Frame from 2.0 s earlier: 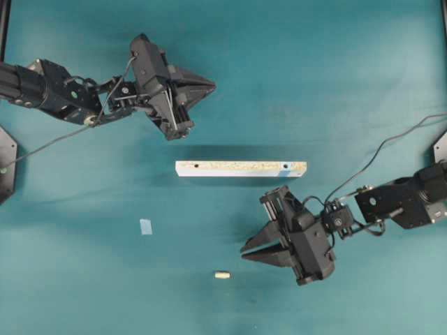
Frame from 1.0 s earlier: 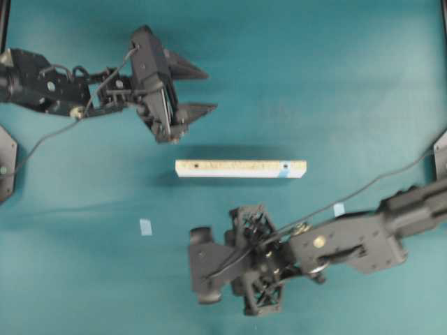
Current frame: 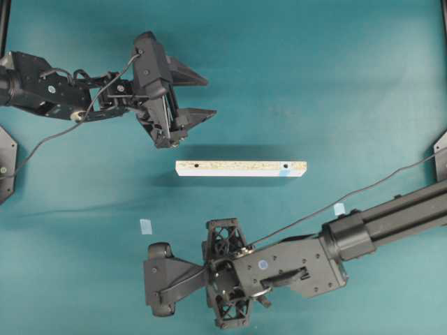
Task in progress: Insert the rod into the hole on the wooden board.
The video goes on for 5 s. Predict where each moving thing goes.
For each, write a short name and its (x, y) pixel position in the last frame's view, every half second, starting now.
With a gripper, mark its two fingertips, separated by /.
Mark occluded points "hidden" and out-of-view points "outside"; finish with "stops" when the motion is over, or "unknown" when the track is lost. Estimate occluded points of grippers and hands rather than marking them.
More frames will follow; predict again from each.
small wooden rod: hidden hidden hidden hidden hidden hidden hidden (217, 188) (241, 179) (260, 165) (264, 158)
robot's left gripper: (202, 80)/(213, 116) (201, 83)/(212, 120) (202, 88)/(212, 124) (202, 91)/(211, 127) (202, 91)/(211, 127) (200, 93)/(209, 129) (201, 102)/(209, 139) (200, 106)/(208, 142) (198, 104)/(205, 142) (190, 124)/(194, 167) (190, 136)/(192, 182)
robot's right gripper: (206, 289)/(207, 260) (205, 292)/(207, 264) (204, 293)/(205, 265) (205, 288)/(205, 269) (206, 281)/(207, 275) (204, 273)/(205, 267) (189, 242)/(190, 236) (202, 207)/(203, 200) (241, 177)/(240, 171) (265, 167)/(264, 161) (268, 162)/(267, 156)

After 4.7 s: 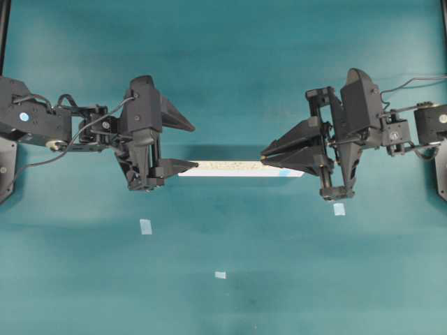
small wooden rod: (263, 158) (265, 158) (267, 158) (269, 159) (271, 160) (273, 159) (276, 162) (282, 164) stops
robot's left gripper: (190, 124)/(194, 169) (190, 143)/(192, 187) (191, 147)/(193, 188) (192, 144)/(194, 178) (193, 149)/(193, 173) (194, 160)/(194, 174) (194, 161)/(194, 175) (193, 161)/(193, 176) (192, 163)/(192, 178) (190, 165)/(189, 179) (189, 165)/(189, 179)
robot's right gripper: (266, 162)/(265, 156) (269, 162)/(268, 156) (271, 163)/(270, 157) (272, 162)/(271, 157) (274, 163)/(273, 158) (274, 162)/(274, 157) (276, 163)/(276, 158) (285, 169)/(285, 163) stops

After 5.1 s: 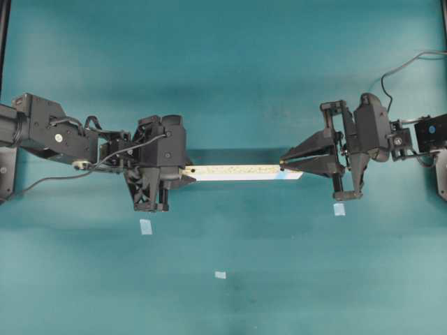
robot's right gripper: (285, 166)/(284, 161) (280, 171)/(279, 166) (279, 172)/(278, 167) (282, 173)/(281, 168) (285, 173)/(284, 168) (294, 173)/(293, 168) (285, 172)/(284, 166) (280, 171)/(280, 166) (280, 172)/(280, 166) (282, 174)/(281, 168) (290, 174)/(289, 168)

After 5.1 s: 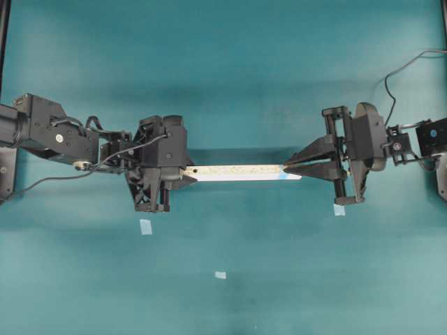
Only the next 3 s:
small wooden rod: (285, 167) (284, 168) (283, 168) (282, 174) (282, 177) (282, 172) (282, 167)
robot's left gripper: (191, 166)/(190, 180) (190, 166)/(190, 180) (190, 166)/(190, 180) (189, 154)/(188, 192) (189, 154)/(188, 192) (188, 153)/(187, 191) (179, 152)/(177, 190)
robot's right gripper: (289, 173)/(288, 168) (288, 173)/(287, 167) (289, 172)/(288, 167) (285, 170)/(284, 162) (289, 186)/(286, 142) (301, 176)/(300, 132) (310, 168)/(309, 122)

